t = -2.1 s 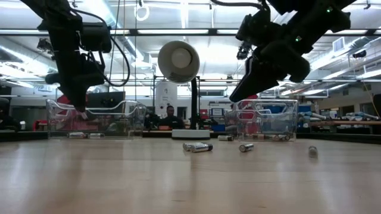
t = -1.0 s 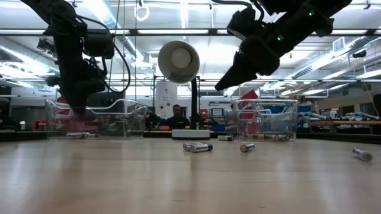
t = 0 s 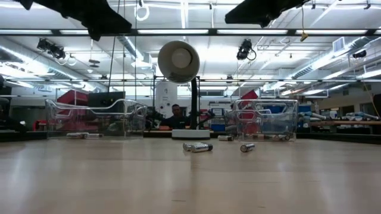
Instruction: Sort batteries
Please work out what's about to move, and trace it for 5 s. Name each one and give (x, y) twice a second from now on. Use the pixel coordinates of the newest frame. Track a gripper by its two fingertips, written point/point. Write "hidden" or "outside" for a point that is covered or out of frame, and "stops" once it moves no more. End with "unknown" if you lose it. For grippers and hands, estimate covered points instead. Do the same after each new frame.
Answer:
silver battery: hidden hidden hidden hidden hidden hidden hidden hidden (371, 152) (355, 151) (273, 106)
robot's left gripper: (130, 32)/(131, 28) (134, 29)/(134, 25) (128, 29)/(125, 25) (120, 42)/(117, 38) (113, 52)/(109, 48) (108, 52)/(103, 46) (113, 42)/(108, 36) (117, 30)/(112, 24) (118, 29)/(112, 24) (118, 29)/(112, 24) (123, 23)/(118, 17)
robot's right gripper: (226, 19)/(226, 21) (221, 18)/(222, 20) (258, 47)/(258, 49) outside outside outside outside outside outside (379, 164)/(359, 159) (335, 155)/(334, 155)

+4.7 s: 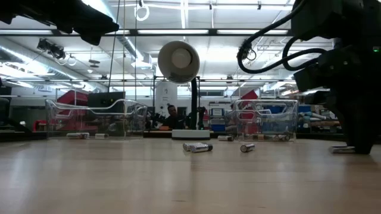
silver battery: (344, 150) (226, 77) (177, 21) (176, 15) (176, 13) (176, 14) (168, 16) (147, 40) (130, 93) (118, 136) (127, 136)
robot's left gripper: (118, 28)/(112, 22) (134, 16)/(130, 11) (157, 19)/(155, 14) (165, 9)/(164, 3) (178, 11)/(178, 5) (180, 11)/(180, 8) (177, 9)/(177, 9) (131, 38)/(132, 38) (110, 65)/(114, 64) (138, 27)/(135, 18) (142, 58)/(137, 53)
robot's right gripper: (364, 162)/(358, 160) (242, 97)/(242, 97) (181, 35)/(181, 35) (178, 27)/(178, 27) (178, 25)/(178, 25) (178, 26)/(178, 26) (179, 24)/(181, 26) (192, 47)/(195, 47) (190, 46)/(193, 47) (196, 61)/(199, 61) (243, 111)/(239, 109)

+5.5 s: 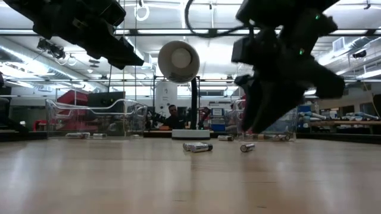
silver battery: (247, 147) (245, 147) (233, 147) (190, 65) (180, 49) (180, 49) (180, 49) (180, 48) (180, 50) (162, 56) (124, 70)
robot's left gripper: (142, 63)/(136, 58) (145, 59)/(139, 54) (148, 53)/(142, 48) (158, 47)/(153, 42) (175, 48)/(172, 43) (177, 44)/(174, 38) (177, 45)/(175, 40) (177, 44)/(176, 40) (177, 45)/(177, 44) (168, 52)/(168, 52) (115, 66)/(115, 66)
robot's right gripper: (255, 132)/(245, 128) (262, 162)/(253, 159) (251, 159)/(251, 158) (203, 78)/(203, 78) (185, 58)/(185, 58) (185, 58)/(185, 58) (185, 58)/(185, 58) (184, 55)/(184, 55) (184, 55)/(184, 55) (188, 59)/(189, 61) (198, 65)/(199, 66)

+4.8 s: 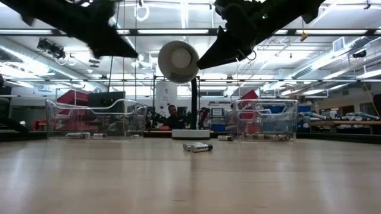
silver battery: (137, 62) (104, 83) (99, 136) stops
robot's left gripper: (137, 56)/(138, 56) (103, 79)/(105, 79) (112, 72)/(117, 71) (136, 35)/(133, 29) (132, 32)/(126, 24) (131, 37)/(123, 28) (132, 47)/(124, 40) (137, 63)/(129, 59) (152, 63)/(148, 60) (151, 58)/(146, 54) (101, 57)/(88, 45)
robot's right gripper: (198, 66)/(200, 67) (197, 64)/(199, 65) (197, 64)/(199, 65) (200, 63)/(201, 65) (204, 112)/(205, 110) (198, 139)/(200, 135) (198, 152)/(199, 148) (193, 143)/(193, 143) (165, 58)/(165, 58) (170, 69)/(170, 69) (176, 82)/(176, 82)

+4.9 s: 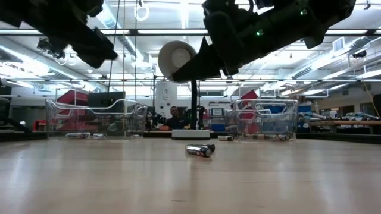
robot's left gripper: (116, 57)/(106, 48) outside outside outside outside outside outside (75, 106)/(76, 106) (22, 133)/(24, 133) outside outside
robot's right gripper: (174, 78)/(174, 78) (180, 87)/(180, 87) (179, 78)/(179, 78) (178, 74)/(178, 74) (177, 74)/(177, 74) (176, 75)/(176, 75) (177, 75)/(177, 75) (179, 79)/(179, 79) (180, 82)/(180, 82) (180, 81)/(180, 81) (178, 77)/(178, 77)

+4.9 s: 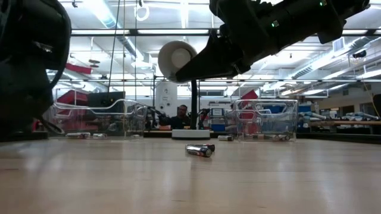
robot's left gripper: outside outside outside outside outside outside outside outside outside (39, 121)/(40, 122) outside
robot's right gripper: (178, 78)/(178, 78) (178, 77)/(178, 77) (177, 76)/(177, 76) (178, 75)/(178, 75) (178, 75)/(178, 75) (178, 75)/(178, 75) (177, 73)/(178, 73) (178, 71)/(178, 71) (178, 70)/(178, 70) (178, 70)/(178, 70) (179, 67)/(179, 67)

